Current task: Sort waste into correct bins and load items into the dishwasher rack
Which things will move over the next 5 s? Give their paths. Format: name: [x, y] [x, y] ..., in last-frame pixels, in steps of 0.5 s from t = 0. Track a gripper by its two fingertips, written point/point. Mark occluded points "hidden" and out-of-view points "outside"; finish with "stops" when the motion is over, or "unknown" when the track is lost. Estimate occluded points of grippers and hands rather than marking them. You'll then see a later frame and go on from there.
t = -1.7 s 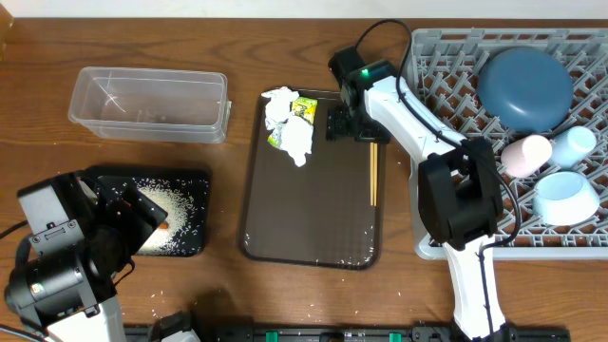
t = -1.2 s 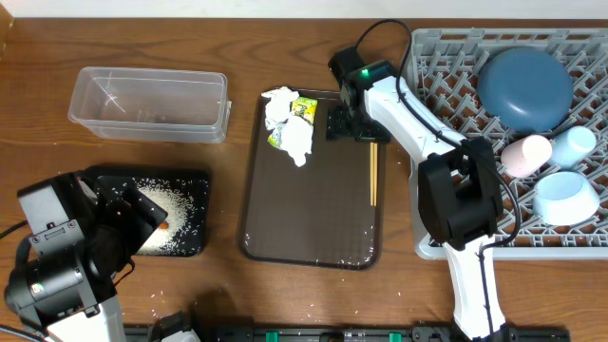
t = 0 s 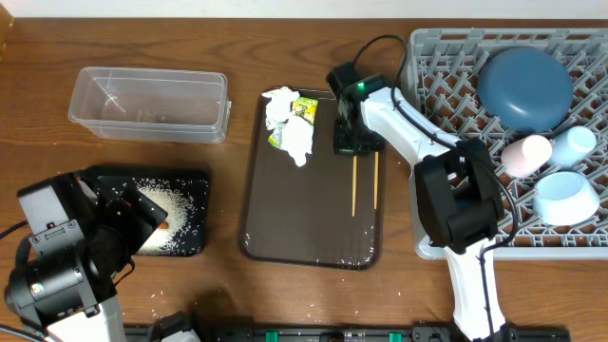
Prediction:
wooden chopstick: [355, 164] [409, 125] [448, 99] [430, 125] stops
wooden chopstick: [376, 159] [376, 159] [376, 159] [376, 159] [376, 159] [375, 159] [367, 161] [359, 163] [390, 133] [442, 88] [430, 123]
robot's right gripper: [356, 154]/[356, 154] [425, 72]/[425, 72] [446, 82]/[449, 82] [416, 85]/[447, 87] [349, 107]/[382, 106] [345, 136]/[377, 136] [347, 142]/[378, 142] [359, 143]/[359, 143] [372, 103]/[372, 103] [440, 66]/[440, 66] [420, 78]/[448, 78]

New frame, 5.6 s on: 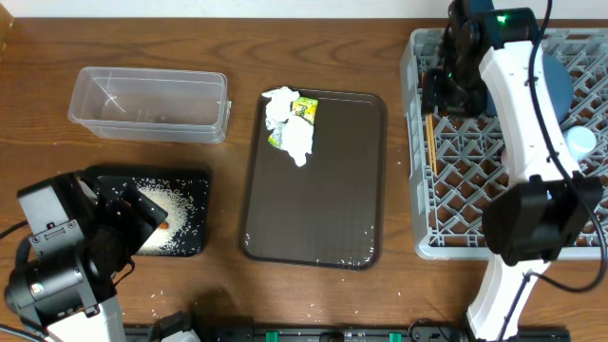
robot's left gripper: [114, 247]/[152, 205] [114, 246]/[152, 205] [114, 247]/[152, 205] [114, 247]/[152, 205] [114, 247]/[152, 205] [161, 224]/[192, 191] [237, 196]/[285, 187] [266, 153]/[311, 155] [289, 123]/[330, 121] [285, 131]/[320, 135] [289, 131]/[312, 133]
robot's right gripper: [423, 115]/[448, 118] [415, 148]/[476, 152] [485, 186]/[543, 209] [461, 202]/[504, 235] [456, 202]/[498, 236] stops

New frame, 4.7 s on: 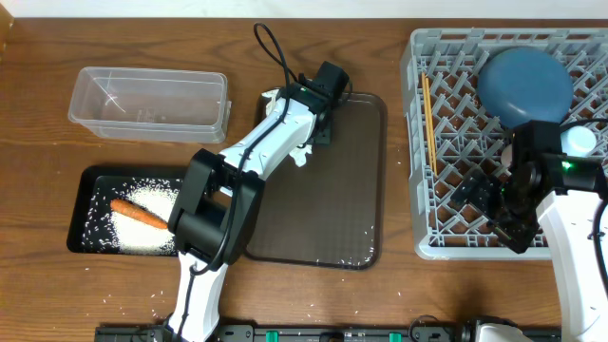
large crumpled white napkin: [297, 140] [295, 141] [297, 143] [244, 100] [191, 56] [181, 86] [185, 123] stops
yellow-green foil wrapper: hidden hidden hidden hidden [294, 127] [294, 127] [294, 126] [296, 118] [298, 109] [274, 91] [210, 58]
robot's left gripper: [289, 131]/[313, 133] [290, 131]/[311, 133] [301, 137]/[302, 137] [299, 103]/[300, 103] [201, 71]/[206, 70] [167, 95]/[208, 79] [248, 145]/[280, 142] [250, 141]/[283, 140] [268, 144]/[269, 144] [251, 98]/[252, 98] [165, 88]/[167, 87]

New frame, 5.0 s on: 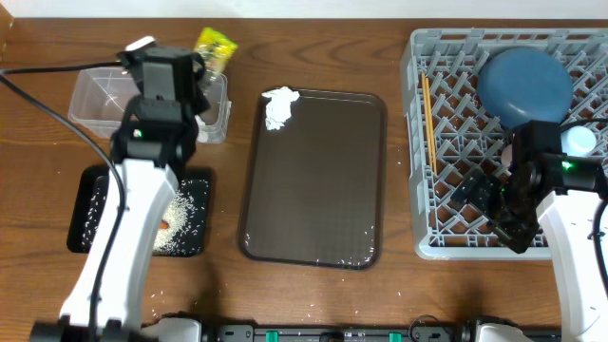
yellow-green foil wrapper: [210, 58] [193, 104] hidden [191, 94] [191, 94] [191, 94] [191, 94] [192, 94] [194, 98] stops
small crumpled white napkin: [279, 106] [279, 106] [279, 106] [279, 106] [279, 106] [263, 100] [181, 65] hidden hidden [140, 119] [140, 119]
robot's left gripper: [165, 88]/[167, 87] [138, 102]/[169, 81] [193, 77]/[223, 63] [251, 105]/[281, 107] [262, 118]/[290, 125] [274, 113]/[275, 113] [183, 52]/[184, 52] [122, 89]/[157, 72] [146, 109]/[191, 94] [158, 209]/[207, 191] [145, 294]/[196, 276]

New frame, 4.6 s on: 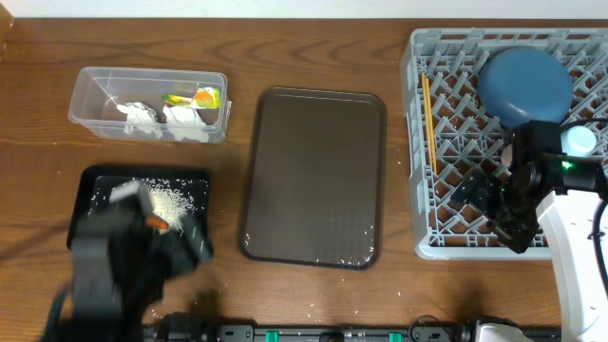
robot's left gripper: [155, 235]/[204, 216] [145, 301]/[197, 283] [150, 298]/[201, 281] [171, 218]/[215, 210] [168, 205]/[210, 194] [160, 199]/[207, 191] stops
robot's right gripper: [455, 202]/[497, 236] [455, 202]/[497, 236] [455, 202]/[497, 236] [455, 202]/[497, 236] [455, 202]/[497, 236] [455, 202]/[497, 236] [455, 202]/[497, 236] [455, 202]/[497, 236] [460, 199]/[502, 234] [483, 192]/[524, 226] [455, 173]/[494, 185]

